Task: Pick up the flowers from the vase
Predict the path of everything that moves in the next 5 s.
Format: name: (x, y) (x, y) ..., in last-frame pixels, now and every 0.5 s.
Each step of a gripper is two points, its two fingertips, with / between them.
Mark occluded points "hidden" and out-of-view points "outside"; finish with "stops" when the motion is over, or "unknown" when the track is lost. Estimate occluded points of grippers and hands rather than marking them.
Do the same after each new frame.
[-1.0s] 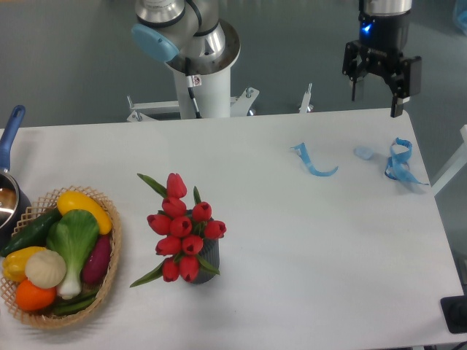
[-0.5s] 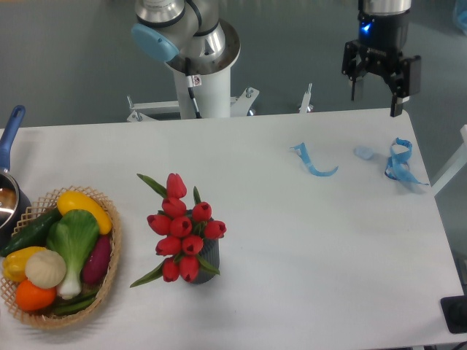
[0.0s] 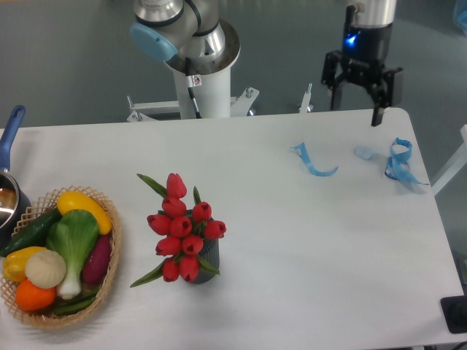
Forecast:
red tulip bouquet: (183, 233) (183, 233) (183, 233) (183, 233) (183, 233) (183, 233) (178, 231) (178, 235) (180, 218) (184, 195) (223, 168)
dark gray ribbed vase: (193, 246) (193, 246) (193, 246) (193, 246) (193, 246) (193, 246) (193, 246) (190, 246) (190, 244) (185, 238) (185, 238)
gripper: (379, 119)/(340, 105) (330, 150)/(292, 133) (269, 192)/(231, 167) (235, 209)/(201, 181) (220, 230)/(188, 199) (214, 242)/(183, 210) (201, 247)/(177, 219) (190, 237)/(183, 229) (190, 219)/(182, 212) (182, 205)/(172, 196) (219, 186)/(207, 178)

